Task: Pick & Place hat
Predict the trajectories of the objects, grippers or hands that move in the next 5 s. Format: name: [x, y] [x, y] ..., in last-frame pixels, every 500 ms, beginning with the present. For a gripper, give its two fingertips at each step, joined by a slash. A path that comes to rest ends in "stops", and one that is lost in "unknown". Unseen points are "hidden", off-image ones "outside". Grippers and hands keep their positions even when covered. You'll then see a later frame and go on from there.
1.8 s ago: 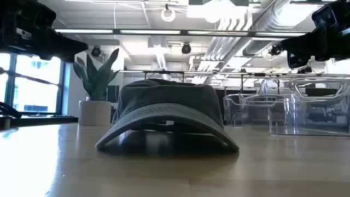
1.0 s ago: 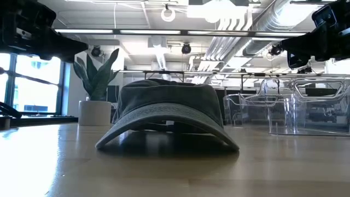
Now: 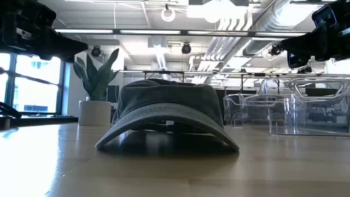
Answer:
grey-green baseball cap: [168, 112] [168, 112] [168, 112] [168, 112] [168, 112] [168, 112] [168, 112] [168, 112] [168, 112] [172, 113] [179, 115]
robot's right gripper: [281, 45]/[280, 45] [281, 45]/[280, 45] [281, 45]/[280, 45] outside outside outside outside outside outside outside outside

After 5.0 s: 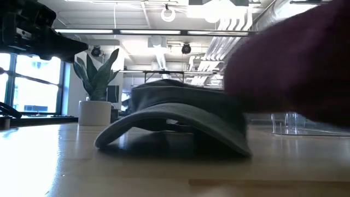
grey-green baseball cap: [179, 115] [187, 114] [188, 114] [188, 114] [173, 113] [169, 113] [169, 113] [169, 113] [167, 112] stops
maroon baseball cap: [309, 68] [320, 102] [323, 108] [322, 109] [309, 109] [308, 111] [310, 113] [311, 111] [306, 110] [305, 111] [308, 110]
robot's right gripper: outside outside outside outside [329, 81]/[327, 82] outside outside outside/[347, 131] [320, 103]/[314, 101] [283, 111]/[280, 109] [314, 74]/[290, 72]

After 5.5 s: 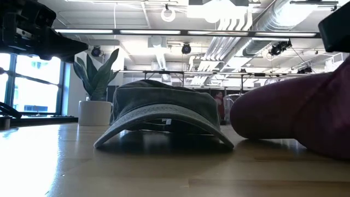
maroon baseball cap: [312, 110] [312, 110] [312, 110] [302, 109] [305, 40] [276, 23] [264, 55] [274, 79] [280, 91] [280, 101] [280, 101]
robot's right gripper: outside outside outside outside outside outside [262, 20]/[263, 20] [264, 54]/[264, 54] [269, 73]/[269, 73] [273, 75]/[277, 73] [263, 81]/[267, 80]

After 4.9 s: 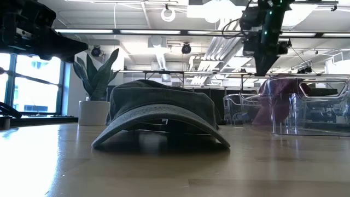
grey-green baseball cap: [161, 112] [161, 112] [161, 112] [161, 112] [161, 112] [161, 112] [161, 112] [161, 112] [161, 112] [154, 113] [144, 115]
robot's left gripper: [86, 48]/[86, 48] [86, 48]/[86, 48] [86, 48]/[86, 48] [86, 48]/[86, 48] [86, 48]/[86, 48] [86, 44]/[86, 44] [81, 3]/[81, 3] [123, 3]/[123, 3] [174, 64]/[172, 66] [168, 89]/[157, 101] [142, 115]/[137, 116]
robot's right gripper: [260, 75]/[264, 75] [272, 78]/[274, 77] [240, 47]/[240, 47] [248, 40]/[248, 40] [258, 5]/[257, 5] outside [251, 35]/[250, 35] [236, 13]/[236, 13] [239, 10]/[240, 10] [239, 20]/[240, 20] [240, 20]/[240, 20]

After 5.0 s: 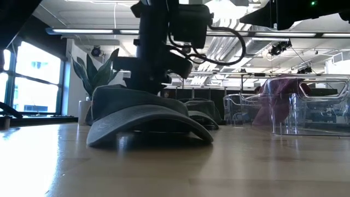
grey-green baseball cap: [144, 115] [146, 115] [148, 116] [150, 116] [141, 117] [102, 113] [158, 118] [153, 119] [110, 111] [106, 103] [105, 101]
robot's left gripper: [142, 115]/[137, 116] [149, 51]/[148, 51] [155, 88]/[155, 88] [147, 81]/[134, 66] [117, 116]/[111, 115] [99, 91]/[98, 91] [202, 93]/[202, 93] [94, 115]/[94, 115] [88, 90]/[88, 90] [76, 111]/[76, 111] [177, 106]/[177, 106]

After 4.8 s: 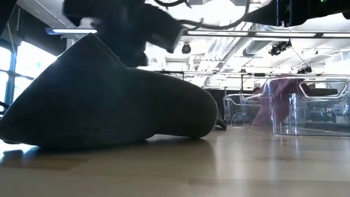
grey-green baseball cap: [105, 101] [105, 101] [100, 106] [105, 114] [138, 117] [143, 119] [108, 118] [100, 118] [109, 118] [119, 119] [141, 119]
robot's left gripper: [118, 106]/[118, 106] [173, 92]/[173, 92] [100, 130]/[100, 130] [88, 97]/[88, 97] [69, 128]/[69, 128] [165, 75]/[165, 75] [72, 114]/[72, 114] [58, 77]/[58, 77] [62, 86]/[62, 86] [87, 71]/[87, 71] [151, 97]/[151, 97]
robot's right gripper: [241, 18]/[241, 18] [242, 19]/[242, 19] [242, 23]/[242, 23] [242, 23]/[242, 23] [242, 23]/[242, 23] [242, 21]/[242, 21] [243, 7]/[242, 7] [210, 0]/outside [160, 41]/[131, 32] [183, 116]/[179, 114] [231, 112]/[229, 110]

